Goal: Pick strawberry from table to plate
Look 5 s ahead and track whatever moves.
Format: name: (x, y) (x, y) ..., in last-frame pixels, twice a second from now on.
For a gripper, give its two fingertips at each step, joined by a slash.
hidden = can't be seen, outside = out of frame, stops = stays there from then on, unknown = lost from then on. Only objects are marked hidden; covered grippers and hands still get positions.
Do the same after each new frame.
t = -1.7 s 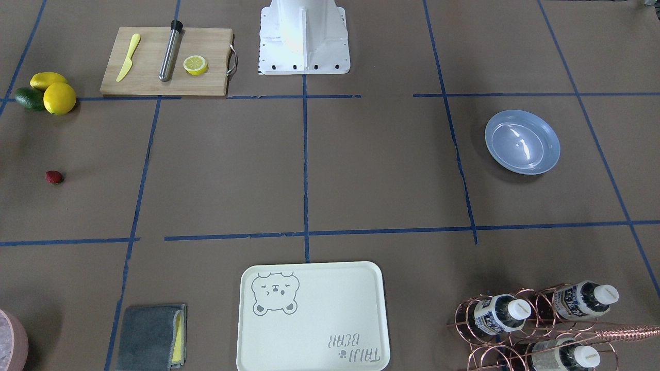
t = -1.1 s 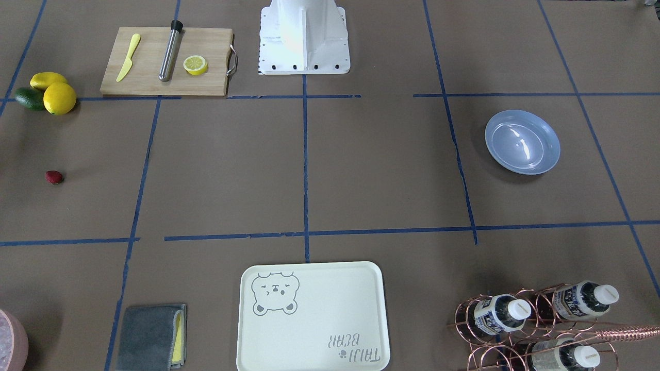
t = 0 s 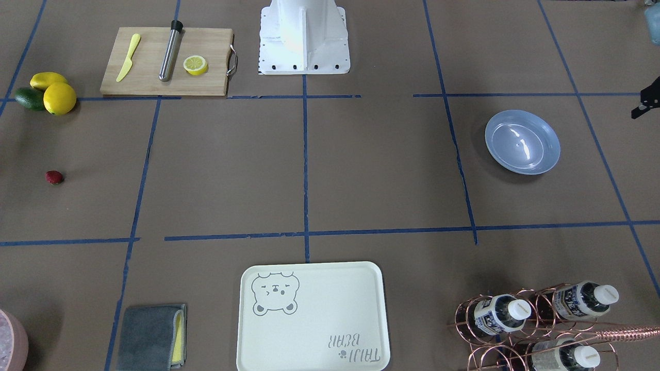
blue plate: (522, 142) (522, 142) (522, 142) (522, 142) (522, 142) (504, 140) (466, 138) (374, 139) (307, 141) (304, 142) (303, 146)
robot's left gripper: (650, 136)/(614, 120) (606, 155)/(574, 143) (583, 161)/(552, 149) (569, 160)/(542, 149) (552, 156)/(545, 154) (531, 147)/(529, 146) (488, 139)/(486, 138) (382, 133)/(381, 132) (339, 139)/(338, 139) (337, 140)/(335, 139) (334, 140)/(332, 139)

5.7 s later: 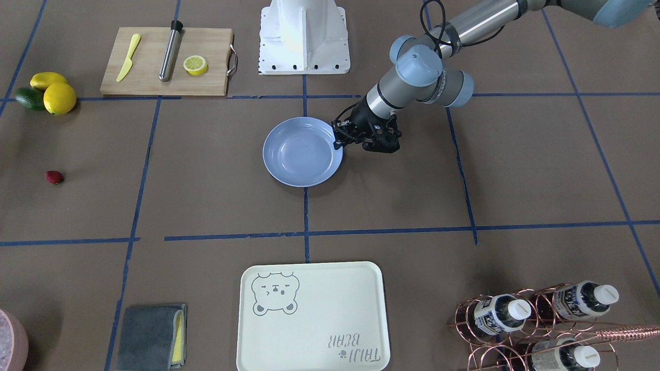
red strawberry: (55, 177) (55, 177) (55, 177) (55, 177) (55, 177) (55, 177) (55, 177) (55, 177) (55, 177) (62, 174) (146, 152)
robot's left gripper: (336, 147)/(334, 147) (337, 149)/(335, 149) (336, 150)/(335, 150) (346, 153)/(331, 152) (362, 149)/(346, 147) (365, 146)/(350, 145) (365, 146)/(349, 144) (365, 146)/(350, 145) (366, 146)/(350, 145) (366, 146)/(351, 144) (383, 141)/(368, 139)
robot's right gripper: outside outside outside outside outside (40, 150)/(1, 155) (62, 173)/(25, 175) (69, 177)/(35, 180) (69, 178)/(42, 181) (70, 178)/(57, 179) (151, 154)/(139, 154)

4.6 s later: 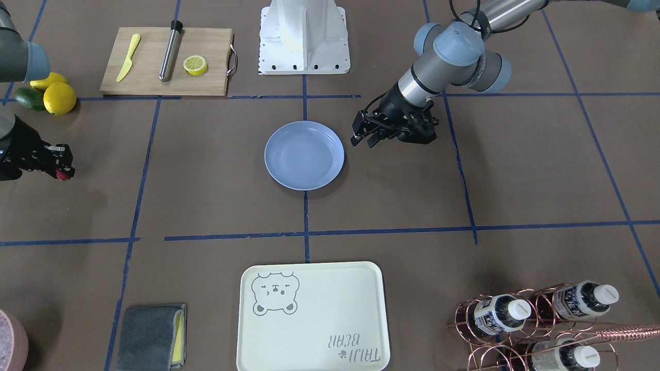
red strawberry: (63, 173) (160, 149) (213, 146) (259, 147) (305, 148) (305, 152) stops
robot's left gripper: (367, 145)/(351, 144) (389, 143)/(374, 141) (450, 147)/(435, 144) (501, 144)/(480, 139) (513, 142)/(482, 135) (513, 142)/(482, 135) (513, 142)/(482, 135) (514, 143)/(482, 135) (514, 143)/(482, 135) (536, 139)/(503, 131) (602, 134)/(565, 123)
robot's right gripper: (73, 176)/(60, 178) (171, 150)/(160, 150) (273, 137)/(262, 135) (307, 148)/(296, 145) (311, 152)/(300, 149) (312, 155)/(301, 152) (309, 157)/(299, 154) (311, 158)/(295, 153) (318, 156)/(287, 147) (276, 136)/(242, 129) (159, 138)/(119, 136)

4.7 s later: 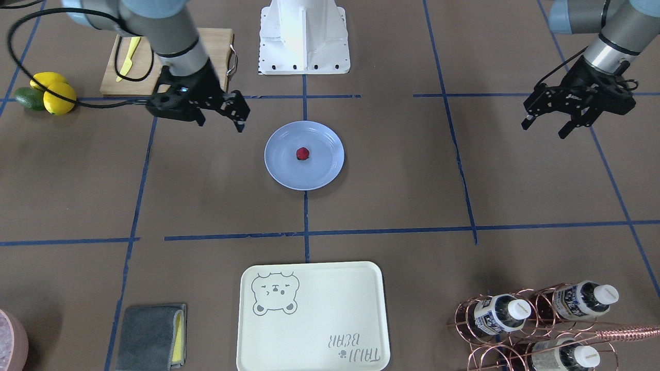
robot's left gripper: (563, 137)/(528, 128) (644, 132)/(603, 121) outside outside outside outside outside outside outside outside outside
robot's right gripper: (233, 132)/(197, 127) (93, 139)/(50, 140) outside outside outside outside outside outside outside outside outside

